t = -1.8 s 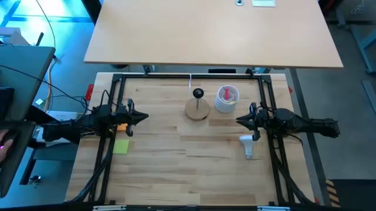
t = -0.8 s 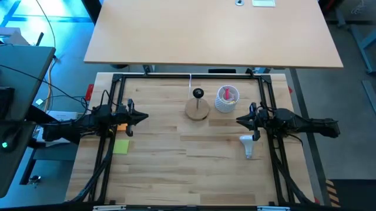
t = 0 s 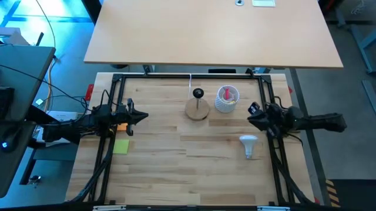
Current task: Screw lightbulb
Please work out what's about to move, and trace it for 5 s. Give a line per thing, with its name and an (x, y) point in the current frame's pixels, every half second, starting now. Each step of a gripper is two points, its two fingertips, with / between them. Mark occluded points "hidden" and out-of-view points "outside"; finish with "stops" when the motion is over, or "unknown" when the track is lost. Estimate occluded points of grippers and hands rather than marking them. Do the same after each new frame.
white light bulb: (248, 145) (248, 145) (248, 145) (248, 145) (248, 145) (248, 145) (248, 145) (248, 145) (248, 145) (245, 144) (240, 142)
robot's right gripper: (248, 121)/(247, 119) (230, 129)/(229, 127) (223, 145)/(223, 143) (229, 169)/(231, 167) (246, 162)/(257, 158) (245, 154)/(256, 152) (244, 152)/(254, 150) (244, 150)/(253, 149) (242, 147)/(250, 146) (242, 146)/(248, 145) (236, 147)/(240, 146)

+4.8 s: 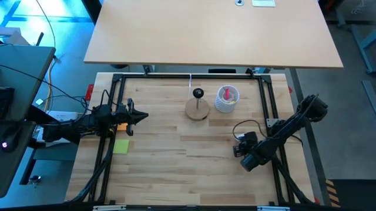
white light bulb: (244, 144) (232, 139) (221, 136) (213, 137) (212, 143) (211, 144) (209, 142) (206, 141) (204, 139) stops
robot's right gripper: (241, 147)/(246, 146) (226, 144)/(230, 142) (209, 140)/(212, 136) (202, 145)/(204, 140) (211, 151)/(213, 147) (211, 152)/(214, 147) (210, 151)/(214, 142) (208, 147)/(211, 136) (203, 143)/(205, 136) (190, 132)/(191, 127) (204, 149)/(205, 144)

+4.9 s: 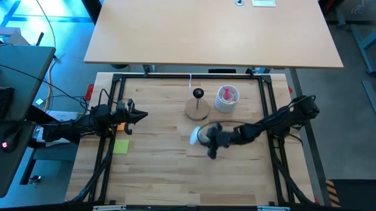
white light bulb: (200, 137) (209, 148) (206, 149) (202, 145) (198, 140) (196, 131) (201, 130) (204, 131) stops
robot's left gripper: (148, 114)/(148, 114) (148, 112)/(148, 113) (147, 111)/(147, 111) (148, 111)/(148, 111) (148, 112)/(148, 113) (149, 119)/(149, 119) (158, 125)/(158, 125) (169, 130)/(169, 130) (172, 132)/(172, 132) (179, 135)/(179, 138) (198, 136)/(197, 145)
robot's right gripper: (201, 144)/(202, 139) (210, 155)/(211, 149) (207, 155)/(208, 146) (206, 153)/(207, 147) (196, 147)/(197, 142) (196, 139)/(196, 133) (200, 138)/(200, 131) (201, 140)/(201, 134) (202, 140)/(202, 133) (204, 138)/(203, 131) (201, 137)/(200, 130)

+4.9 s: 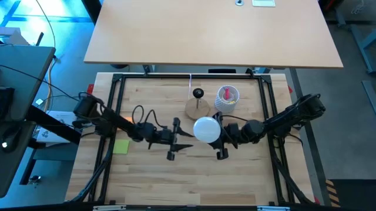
white light bulb: (207, 130) (203, 130) (201, 129) (202, 133) (204, 136) (202, 136) (204, 130) (213, 120) (222, 111) (231, 108) (237, 108)
robot's left gripper: (195, 137)/(194, 145) (204, 132)/(203, 142) (207, 129)/(207, 137) (206, 136)/(206, 141) (200, 137)/(200, 142) (199, 139)/(199, 143) (199, 140)/(198, 144) (193, 129)/(193, 137) (184, 111)/(186, 118) (184, 93)/(186, 99) (196, 91)/(199, 100)
robot's right gripper: (201, 137)/(200, 130) (199, 137)/(199, 130) (198, 136)/(198, 129) (198, 140)/(197, 132) (197, 144)/(197, 134) (191, 146)/(191, 135) (190, 143)/(190, 137) (199, 131)/(200, 125) (210, 117)/(212, 113) (215, 111)/(217, 106) (225, 110)/(226, 104)

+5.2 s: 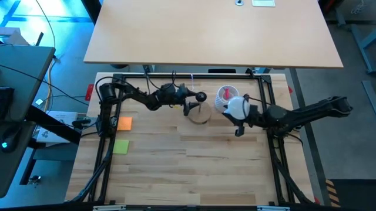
white light bulb: (237, 108) (232, 111) (232, 110) (230, 111) (219, 116) (206, 117) stops
lamp with round wooden base: (200, 110) (200, 111) (201, 113) (202, 123) (201, 134) (200, 139) stops
robot's left gripper: (199, 96)/(200, 104) (198, 103)/(199, 112) (203, 104)/(203, 110) (206, 118)/(205, 119) (204, 136)/(203, 137) stops
robot's right gripper: (223, 112)/(224, 107) (219, 115)/(221, 110) (219, 115)/(221, 110) (220, 117)/(220, 112) (210, 136)/(207, 130) (198, 133)/(195, 128) (203, 132)/(199, 128) stops

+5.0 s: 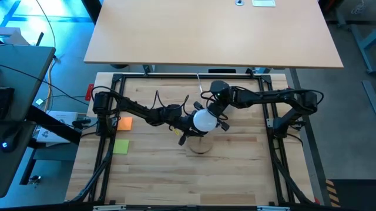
white light bulb: (205, 120) (202, 120) (197, 118) (200, 110) (201, 108) stops
lamp with round wooden base: (200, 139) (200, 139) (198, 135) (199, 128) (199, 126) stops
robot's left gripper: (203, 134)/(203, 136) (203, 134)/(203, 135) (201, 130)/(201, 131) (202, 124)/(202, 126) (202, 121)/(202, 122) stops
robot's right gripper: (202, 134)/(198, 130) (199, 133)/(195, 129) (194, 130)/(191, 125) (193, 120)/(193, 115) (194, 113)/(196, 109) (194, 114)/(197, 109) (195, 116)/(198, 107) (198, 118)/(200, 108) (199, 118)/(200, 108) (198, 115)/(199, 105) (198, 112)/(199, 106)

